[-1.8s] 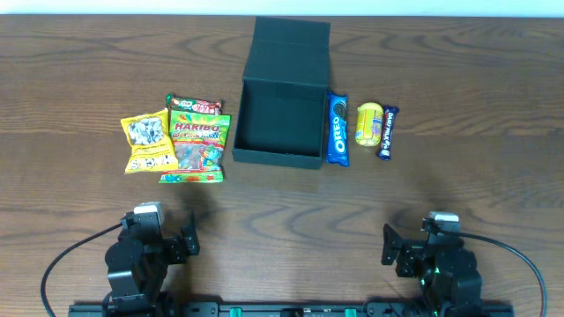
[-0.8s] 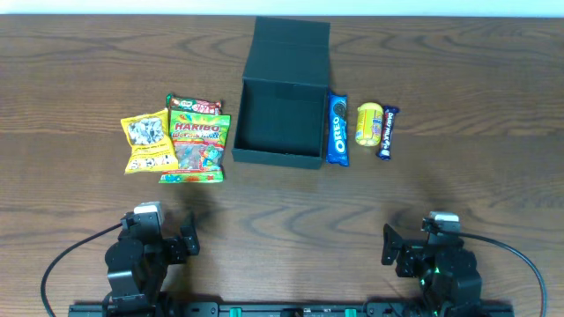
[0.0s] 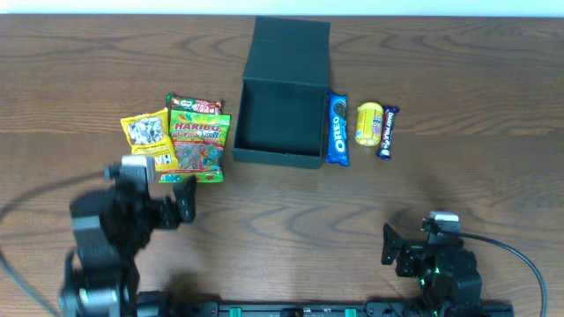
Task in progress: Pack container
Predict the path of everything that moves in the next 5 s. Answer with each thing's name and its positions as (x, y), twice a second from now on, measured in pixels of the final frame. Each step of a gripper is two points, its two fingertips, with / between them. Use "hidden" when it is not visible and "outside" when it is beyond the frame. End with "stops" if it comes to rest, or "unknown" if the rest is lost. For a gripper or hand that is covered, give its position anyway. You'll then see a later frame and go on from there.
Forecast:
green Haribo bag: (196, 147) (196, 147) (195, 147) (195, 147) (197, 140) (208, 102) (249, 109) (276, 120) (274, 124) (271, 126) (267, 127)
left gripper: (193, 176)/(157, 181) (204, 151)/(176, 132) (207, 151)/(183, 138) (209, 151)/(190, 143) (214, 145)/(198, 141) (224, 112)/(208, 108) (264, 122)/(249, 117) (292, 135)/(277, 129) (295, 143)/(279, 135) (295, 148)/(278, 139) (251, 114)/(229, 107)
right gripper: (386, 224)/(421, 231) (386, 224)/(421, 231) (386, 224)/(421, 231) (386, 224)/(421, 231) (385, 222)/(421, 229) (377, 215)/(420, 220) (375, 214)/(416, 220) (375, 215)/(414, 221) (375, 214)/(414, 221) (375, 214)/(414, 221) (370, 202)/(406, 206)

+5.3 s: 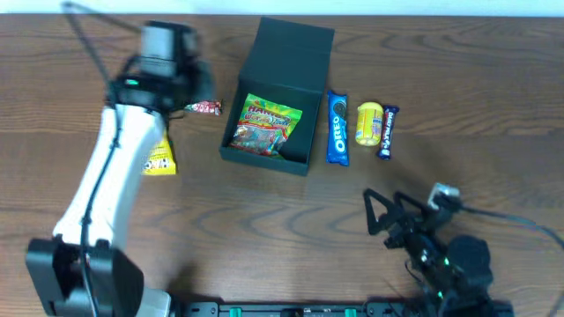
green Haribo bag: (265, 127) (268, 127) (272, 129) stops
blue Oreo pack: (337, 129) (337, 129) (338, 129) hidden (341, 129) (341, 129) (340, 129) (340, 130) (339, 131) (336, 100) (324, 108)
left gripper: (210, 81)/(183, 74) (206, 116)/(188, 122) (229, 131)/(221, 134) (237, 138)/(229, 142) (239, 142)/(232, 145) stops
right gripper: (366, 189)/(397, 192) (335, 155)/(363, 159) (315, 122)/(332, 125) (301, 141)/(314, 143) (309, 131)/(321, 135) (321, 124)/(336, 129) (326, 132)/(346, 135) (330, 137)/(352, 138) (332, 139)/(349, 139) (327, 107)/(345, 107) (314, 109)/(333, 110)

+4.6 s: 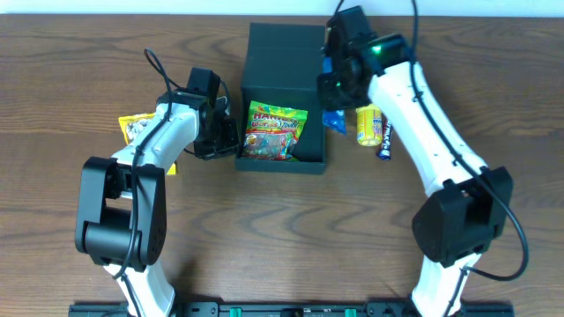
yellow candy bag: (146, 144) (146, 144) (146, 144) (146, 144) (146, 144) (146, 142) (144, 139) (143, 136) (194, 110) (259, 116) (264, 129)
blue Oreo pack: (333, 94) (321, 112) (309, 129) stops
left gripper: (237, 143)/(230, 146) (237, 143)/(230, 146) (237, 143)/(230, 146) (226, 139)/(215, 146) (213, 135)/(198, 146) (180, 132)/(159, 143) (169, 134)/(151, 144) (157, 137)/(144, 145) (206, 115)/(193, 118) (270, 123)/(255, 121) (266, 115)/(248, 121)
right gripper: (323, 100)/(342, 101) (310, 113)/(329, 113) (296, 125)/(318, 124) (294, 123)/(323, 122) (297, 120)/(327, 119) (322, 104)/(354, 106) (331, 103)/(365, 106) (341, 102)/(376, 106) (383, 91)/(417, 100) (394, 92)/(428, 101) (393, 93)/(427, 102)

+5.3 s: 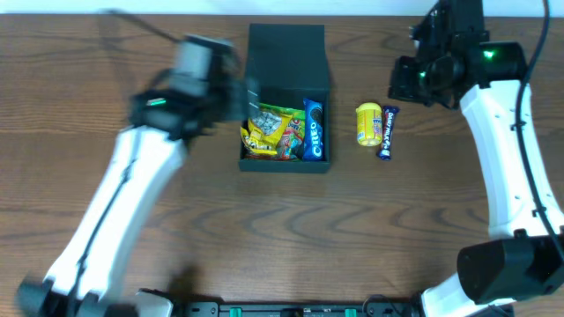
yellow candy bottle: (369, 124) hidden (369, 124) (369, 124) (369, 124) (369, 124) (369, 124) (369, 124) (367, 127) (349, 128) (307, 125)
left gripper: (256, 92)/(236, 107) (164, 80)/(175, 104) (166, 84)/(178, 109) (169, 90)/(181, 115) (170, 92)/(182, 116) (170, 91)/(182, 116) stops
right gripper: (391, 92)/(425, 101) (279, 129)/(291, 126) (267, 145)/(277, 144) (261, 132)/(270, 130) (255, 143)/(264, 141) (265, 126)/(278, 123) (354, 100)/(381, 99) (355, 115)/(384, 112) (354, 124)/(381, 121) (337, 124)/(361, 121) (295, 121)/(319, 118)

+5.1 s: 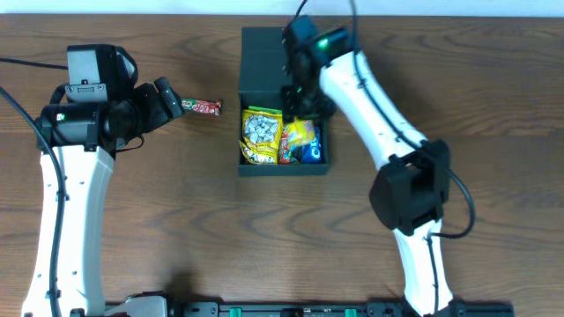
yellow candy bottle: (299, 125) (297, 138) stops
red and green KitKat bar: (194, 105) (194, 105) (194, 105) (194, 105) (194, 105) (194, 105) (194, 105) (194, 95) (194, 78) (254, 73) (291, 92)
left gripper: (172, 87)/(182, 113) (169, 85)/(181, 110) (198, 77)/(163, 123) (206, 60)/(174, 106) (208, 73)/(180, 118) (206, 81)/(183, 119) (204, 85)/(186, 117) (197, 84)/(187, 105) (194, 68)/(185, 89) (251, 63)/(245, 84) (288, 82)/(286, 102)
right gripper: (286, 120)/(311, 117) (280, 126)/(316, 124) (318, 83)/(368, 95) (326, 87)/(376, 100) (329, 90)/(379, 101) (330, 91)/(380, 101) (331, 91)/(381, 101) (349, 90)/(399, 101) (378, 86)/(429, 100) (386, 88)/(436, 103) (386, 91)/(436, 106)

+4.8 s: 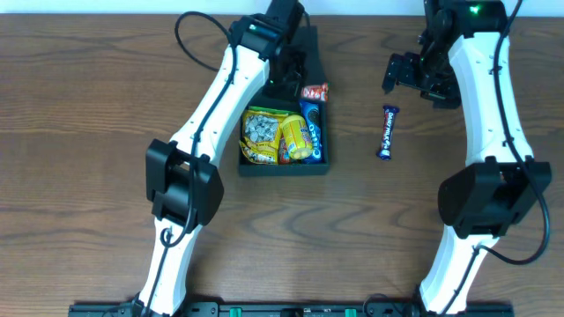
red and green KitKat bar: (300, 91) (279, 95) (276, 101) (273, 107) stops
purple Dairy Milk bar: (388, 133) (388, 133) (388, 133) (388, 133) (388, 133) (386, 133) (374, 112) (313, 123) (315, 132) stops
left gripper: (296, 79)/(292, 100) (277, 85)/(278, 105) (263, 68)/(245, 97) (249, 51)/(212, 89) (235, 51)/(187, 85) (228, 58)/(180, 82) (222, 64)/(188, 76) (220, 65)/(192, 74) (213, 65)/(197, 72) (214, 65)/(203, 73) (226, 82)/(219, 88)
right gripper: (386, 91)/(436, 106) (386, 91)/(436, 106) (381, 106)/(424, 118) (376, 121)/(412, 131) (373, 137)/(401, 145) (374, 143)/(394, 149) (365, 123)/(381, 126) (308, 132)/(325, 129) (310, 118)/(331, 120) (355, 96)/(374, 101) (341, 93)/(351, 98)

